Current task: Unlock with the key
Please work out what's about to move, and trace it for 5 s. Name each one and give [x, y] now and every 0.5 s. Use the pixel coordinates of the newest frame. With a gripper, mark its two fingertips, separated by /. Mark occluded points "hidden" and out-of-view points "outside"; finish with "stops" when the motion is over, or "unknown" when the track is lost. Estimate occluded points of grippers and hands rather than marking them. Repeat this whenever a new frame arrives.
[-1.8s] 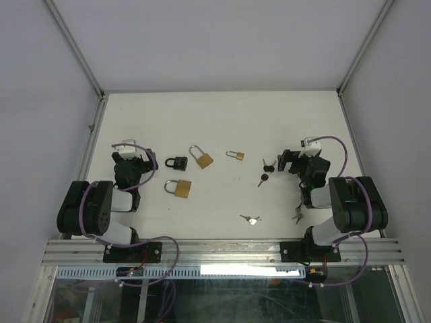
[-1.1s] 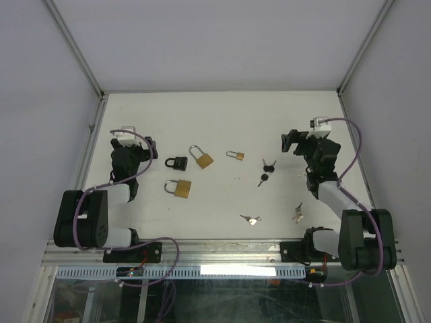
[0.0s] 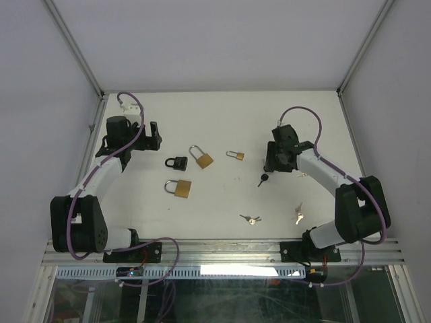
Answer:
black-headed keys on a ring: [267, 172] [264, 169] [263, 167] [263, 166] [252, 158] [231, 145] [215, 134] [221, 126] [221, 121] [221, 120] [217, 124]
robot's left gripper: [140, 137]/[161, 139] [142, 138]/[163, 140] [143, 138]/[164, 141] [143, 138]/[164, 141] [150, 136]/[169, 140] [200, 133]/[206, 141] [209, 138]/[211, 143] [208, 130]/[211, 138] [218, 126]/[220, 137] [223, 133]/[223, 133] [218, 138]/[218, 139]
robot's right gripper: [268, 168]/[279, 169] [268, 173]/[273, 174] [267, 170]/[269, 171] [268, 168]/[268, 168] [261, 161]/[261, 161] [229, 142]/[229, 142] [214, 135]/[214, 135] [224, 123]/[224, 123] [223, 118]/[223, 118] [223, 117]/[223, 117] [223, 132]/[231, 134]

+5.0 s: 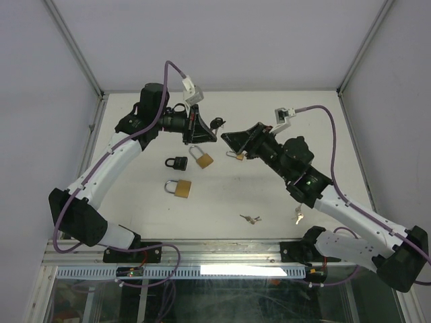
black-headed keys on a ring: [217, 124] [206, 152] [204, 163] [206, 166] [207, 168] [209, 169] [214, 169] [222, 167] [228, 164] stops
robot's left gripper: [217, 139]/[217, 140] [200, 165]/[200, 165] [197, 175]/[197, 176] [198, 176]/[198, 177] [198, 177]/[198, 177] [198, 178]/[198, 179] [202, 162]/[202, 176] [194, 141]/[201, 164] [184, 150]/[190, 174] [208, 147]/[208, 159] [216, 158]/[215, 162]
robot's right gripper: [222, 134]/[232, 136] [227, 163]/[239, 147] [208, 178]/[211, 163] [199, 170]/[198, 157] [198, 169]/[198, 162] [199, 167]/[199, 166] [205, 167]/[205, 166] [217, 159]/[217, 158] [225, 156]/[225, 155] stops

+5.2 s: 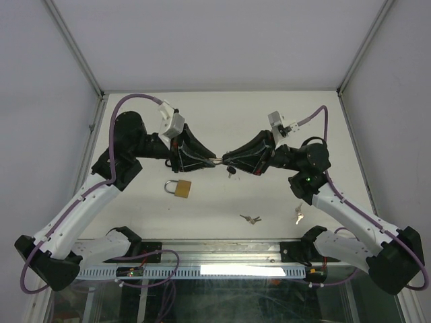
black padlock: [176, 163] [176, 163] [176, 163] [176, 163] [176, 163] [176, 163] [176, 163] [176, 163] [176, 163] [177, 150] [178, 136]
black-headed keys on a ring: [227, 165] [228, 162] [228, 165] [228, 167] [230, 170] [233, 171] [237, 172] [239, 173] [240, 172] [242, 169] [243, 167]
robot's left gripper: [217, 158]/[216, 164] [219, 158]/[219, 159] [217, 159]/[217, 159] [215, 160]/[216, 161] [216, 160]/[216, 160] [206, 145]/[211, 171] [176, 150]/[176, 170] [179, 152]/[175, 171] [181, 156]/[175, 175] [182, 161]/[179, 171] [181, 134]/[180, 147]
robot's right gripper: [223, 157]/[223, 156] [223, 165]/[223, 150] [227, 171]/[225, 150] [222, 167]/[221, 158] [221, 162]/[221, 161] [226, 162]/[226, 162] [233, 166]/[233, 166] [236, 168]/[236, 168] [237, 167]/[237, 167] [237, 166]/[237, 166] [241, 162]/[241, 162]

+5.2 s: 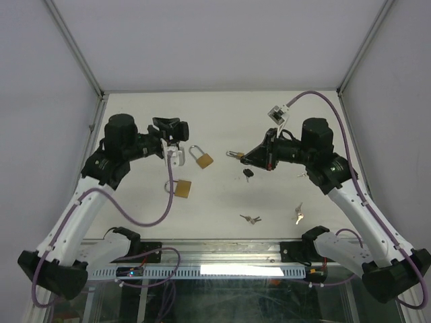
black padlock: [178, 131] [182, 153] [182, 157] [181, 170] [187, 187] [182, 180] [184, 189] [187, 193] [190, 197] [192, 199] [193, 201]
black-headed keys on a ring: [244, 166] [236, 173] [237, 175] [238, 177] [241, 181] [239, 187] [226, 197] [224, 200] [223, 202] stops
robot's left gripper: [180, 122]/[181, 137] [185, 145]/[186, 159] [184, 145]/[183, 160] [184, 168]/[186, 178] [189, 188]/[192, 196] [186, 173]/[186, 188] [191, 179]/[188, 194] [193, 178]/[189, 193] [197, 189]/[192, 204] [200, 196]/[195, 209] [200, 197]/[196, 211]
robot's right gripper: [241, 159]/[241, 159] [232, 167]/[232, 167] [232, 169]/[233, 169] [234, 171]/[234, 171] [237, 174]/[237, 173] [235, 181]/[235, 181] [220, 193]/[220, 192] [215, 193]/[215, 193] [217, 197]/[217, 197] [216, 202]/[216, 202] [217, 206]/[217, 206]

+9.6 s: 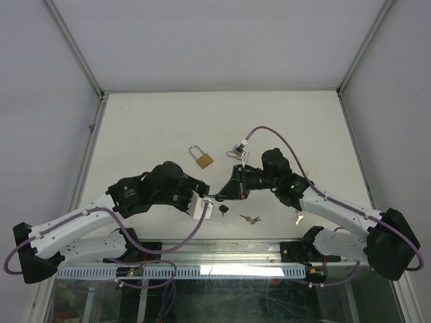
black padlock: [198, 189] [203, 184] [206, 184] [204, 192] [202, 201] [200, 208] [200, 211] [200, 213] [196, 221] [196, 219] [200, 209]
black-headed keys on a ring: [220, 203] [224, 197] [228, 196] [231, 196] [233, 197] [235, 198] [237, 200] [238, 203] [240, 205] stops
robot's left gripper: [202, 185]/[199, 199] [206, 179]/[203, 192] [210, 178]/[207, 191] [214, 186]/[209, 200] [204, 202]/[198, 214] [202, 211]/[194, 223] [204, 202]/[203, 210] [205, 210]/[203, 215] [201, 230]/[196, 238] [200, 209]/[196, 220] [205, 205]/[201, 215]
robot's right gripper: [215, 196]/[215, 196] [220, 190]/[220, 190] [224, 189]/[224, 189] [227, 196]/[227, 196] [232, 192]/[232, 192] [232, 193]/[232, 193] [234, 197]/[234, 197] [236, 199]/[236, 199] [236, 200]/[236, 200] [237, 200]/[237, 200] [240, 203]/[240, 203]

